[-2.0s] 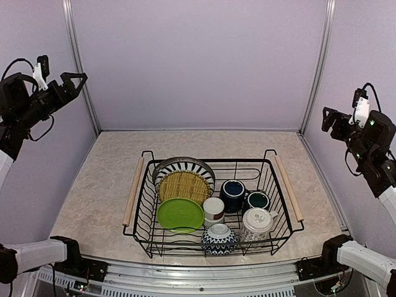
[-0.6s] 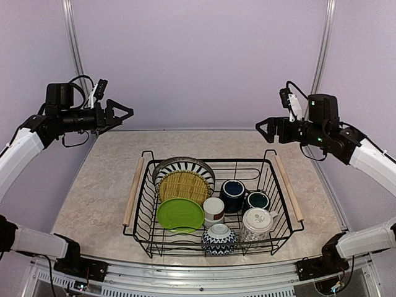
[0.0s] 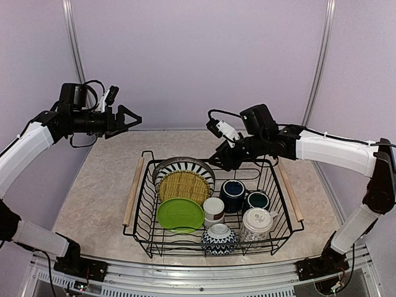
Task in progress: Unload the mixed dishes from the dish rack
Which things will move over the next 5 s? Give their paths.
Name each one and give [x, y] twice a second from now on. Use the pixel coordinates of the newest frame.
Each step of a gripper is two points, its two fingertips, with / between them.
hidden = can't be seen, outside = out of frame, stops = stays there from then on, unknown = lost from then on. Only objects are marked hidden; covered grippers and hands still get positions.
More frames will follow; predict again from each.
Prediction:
grey reindeer plate: [184, 178] [184, 178] [183, 177] [183, 176] [183, 176] [184, 174] [190, 173] [193, 167] [195, 155] [199, 146] [217, 121]
robot's right gripper: [210, 161]/[218, 151] [205, 162]/[208, 157] [201, 162]/[203, 157] [196, 165]/[197, 160] [193, 169]/[194, 165] [194, 165]/[195, 163] [200, 163]/[200, 162] [201, 155]/[201, 153] [204, 145]/[205, 144] [211, 134]/[212, 132] [229, 116]/[230, 116]

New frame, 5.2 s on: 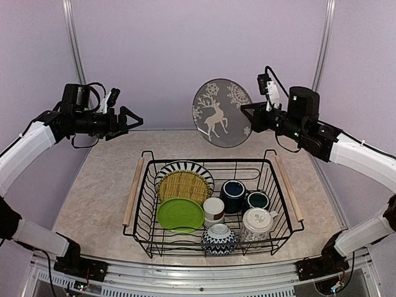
grey reindeer plate: [223, 113] [267, 112] [266, 128] [249, 144] [242, 150] [241, 154] stops
robot's left gripper: [128, 130]/[142, 122] [128, 130]/[142, 122] [128, 130]/[142, 122] [129, 131]/[143, 123] [127, 130]/[142, 122] [111, 125]/[128, 116] [110, 125]/[127, 115] [110, 125]/[126, 114] [113, 127]/[128, 116] stops
robot's right gripper: [243, 107]/[244, 107] [294, 113]/[295, 114] [277, 132]/[277, 133] [262, 142]/[263, 143] [255, 146]/[258, 149] [264, 145]/[275, 150] [280, 143]/[296, 145] [260, 121]/[278, 118] [207, 143]/[220, 128] [190, 162]/[197, 149] [191, 166]/[195, 156]

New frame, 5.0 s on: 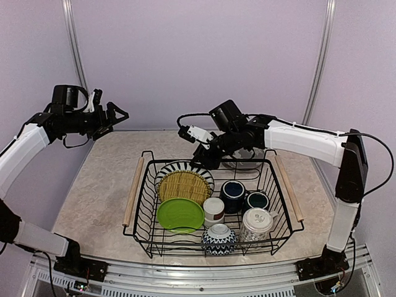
black and white striped plate: [184, 182] [184, 182] [184, 182] [184, 182] [187, 181] [188, 170] [191, 146] [217, 123] [242, 126] [258, 139] [250, 142]
robot's right gripper: [191, 166]/[195, 156] [190, 169]/[192, 163] [188, 174]/[189, 168] [189, 173]/[189, 171] [191, 171]/[192, 169] [195, 153]/[196, 151] [201, 141]/[203, 139] [224, 115]/[226, 113] [278, 103]/[279, 103] [270, 138]/[271, 139] [262, 141]/[262, 142]

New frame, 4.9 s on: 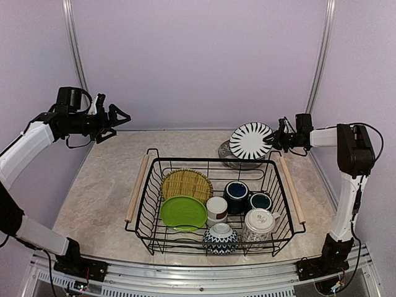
black and white striped plate: [251, 141] [247, 145] [246, 149] [246, 151] stops
robot's right gripper: [264, 140]/[265, 141] [257, 145]/[258, 146] [256, 145]/[261, 149] [253, 150]/[264, 154] [253, 153]/[269, 154] [262, 142]/[282, 140] [269, 132]/[290, 131] [225, 131]/[243, 116] [191, 182]/[199, 164] [191, 183]/[194, 176] [190, 181]/[191, 179]

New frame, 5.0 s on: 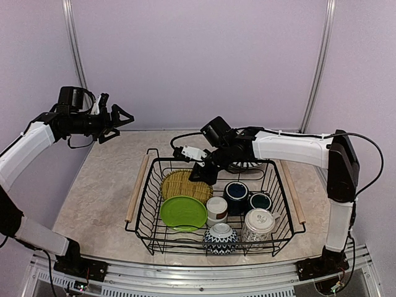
woven bamboo plate: [187, 188] [186, 183] [192, 156] [214, 149] [236, 143] [258, 137] [253, 143] [246, 147] [241, 146] [240, 149] [242, 149]
robot's right gripper: [190, 180]/[191, 179] [190, 174]/[191, 173] [201, 146]/[202, 145] [254, 113]/[255, 113] [297, 117]/[298, 117] [278, 130]/[279, 131] [263, 141]/[264, 141] [257, 146]/[257, 147] [251, 145]/[252, 146] [250, 150]/[256, 154] [255, 143]/[270, 148]

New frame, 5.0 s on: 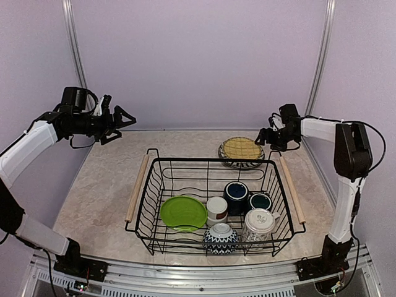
green plate: [183, 213] [183, 213] [183, 213] [183, 213] [183, 213] [183, 213] [183, 213] [183, 213] [182, 211] [178, 189] [205, 140]
robot's right gripper: [255, 143]/[270, 148] [275, 136]/[294, 138] [263, 118]/[284, 117] [205, 153]/[220, 137] [183, 204]/[190, 182] [186, 208]/[190, 194] [184, 206]/[186, 200] [184, 203]/[185, 201] [183, 202]/[184, 200] [178, 178]/[179, 176] [220, 130]/[222, 129]

